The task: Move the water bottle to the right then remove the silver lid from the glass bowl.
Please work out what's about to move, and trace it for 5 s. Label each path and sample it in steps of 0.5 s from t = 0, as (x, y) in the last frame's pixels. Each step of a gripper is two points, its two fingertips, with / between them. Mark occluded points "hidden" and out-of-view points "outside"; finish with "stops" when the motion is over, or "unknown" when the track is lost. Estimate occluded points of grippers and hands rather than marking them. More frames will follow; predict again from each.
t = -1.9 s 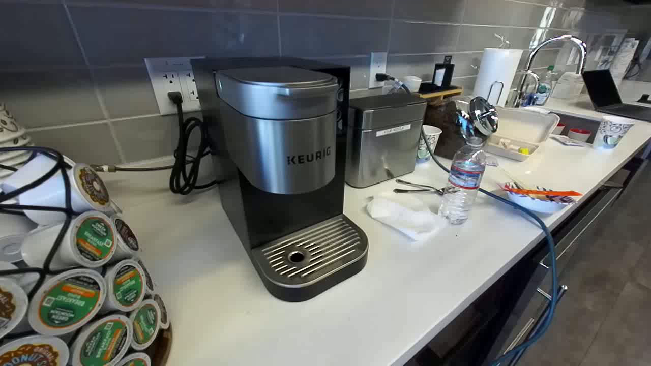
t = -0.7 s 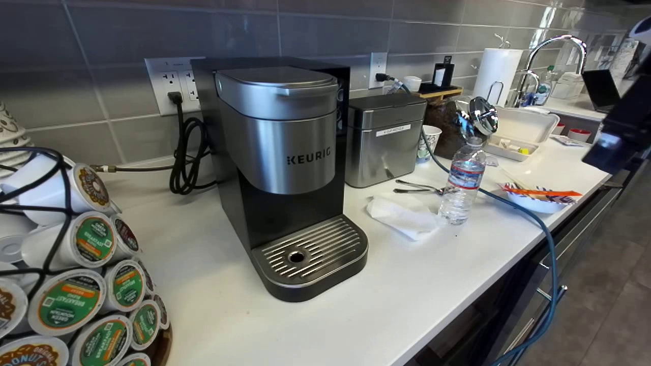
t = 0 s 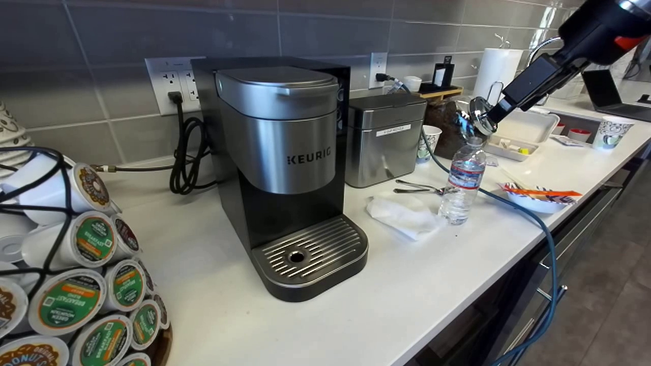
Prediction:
clear plastic water bottle: (463, 182) (463, 182) (463, 182) (463, 182) (463, 182) (463, 182) (464, 183) (474, 172) (491, 147) (508, 123) (532, 121)
gripper: (519, 107)/(493, 119) (519, 107)/(492, 119) (512, 121)/(487, 133) (493, 128)/(468, 138) (484, 137)/(461, 146) (480, 140)/(461, 146) (479, 141)/(468, 146) (478, 137)/(469, 141) (491, 104)/(482, 107) (529, 83)/(519, 85) (542, 82)/(531, 84)

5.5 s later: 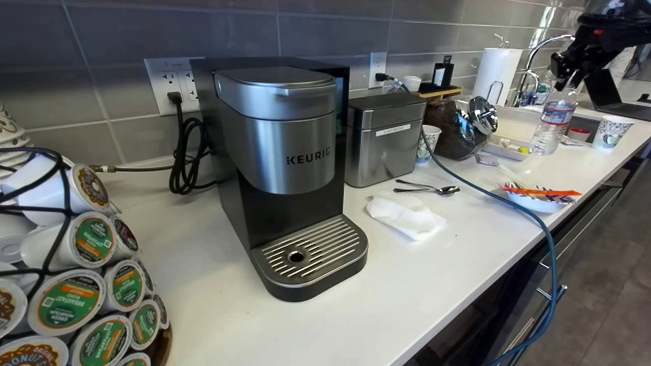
clear plastic water bottle: (554, 119) (577, 132) (588, 138) (585, 134) (578, 127) (570, 129) (565, 132) stops
gripper: (572, 86)/(560, 89) (596, 102)/(583, 103) (606, 107)/(592, 109) (608, 106)/(595, 106) (602, 94)/(589, 93) (593, 105)/(581, 104) (586, 106)/(574, 105) (602, 102)/(574, 101) (637, 79)/(595, 80) outside/(620, 53) outside/(627, 47)

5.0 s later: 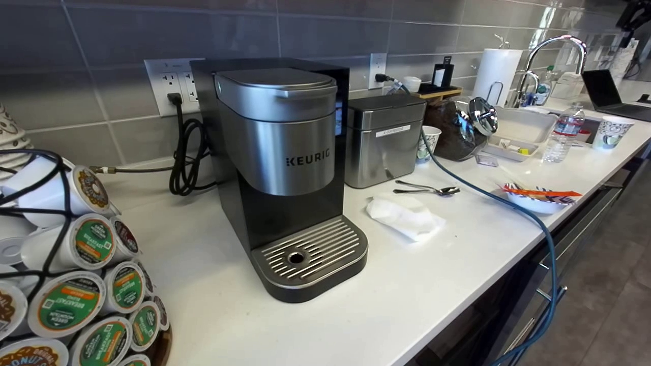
gripper: outside/(627, 47) (635, 46)/(600, 44) (619, 56)/(597, 46) (623, 58)/(605, 49) (576, 62)/(563, 60) (543, 98)/(530, 98) (525, 106)/(511, 107) (514, 110)/(500, 110) (507, 112)/(493, 114) (500, 110)/(487, 110) (491, 114)/(485, 114)

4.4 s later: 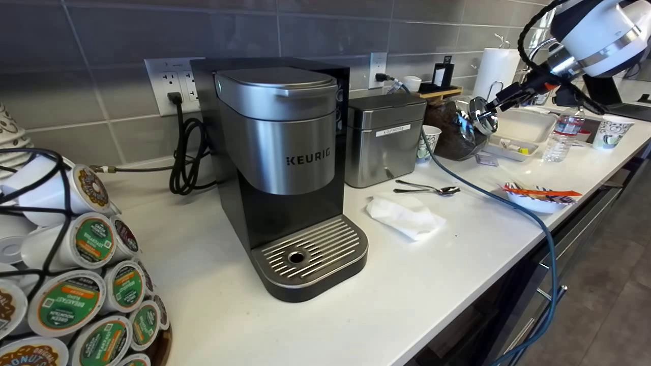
round silver lid: (483, 116) (484, 115) (487, 112) (500, 93) (511, 80) (502, 94) (474, 127) (446, 160) (424, 174) (414, 177) (408, 200)
gripper: (501, 109)/(488, 109) (493, 115)/(485, 114) (493, 112)/(487, 111) (511, 90)/(505, 88) (519, 77)/(520, 76) (519, 80)/(521, 79) (473, 96)/(481, 99) (443, 146)/(457, 157) (420, 161)/(432, 173) (409, 166)/(420, 177) (404, 189)/(415, 200)

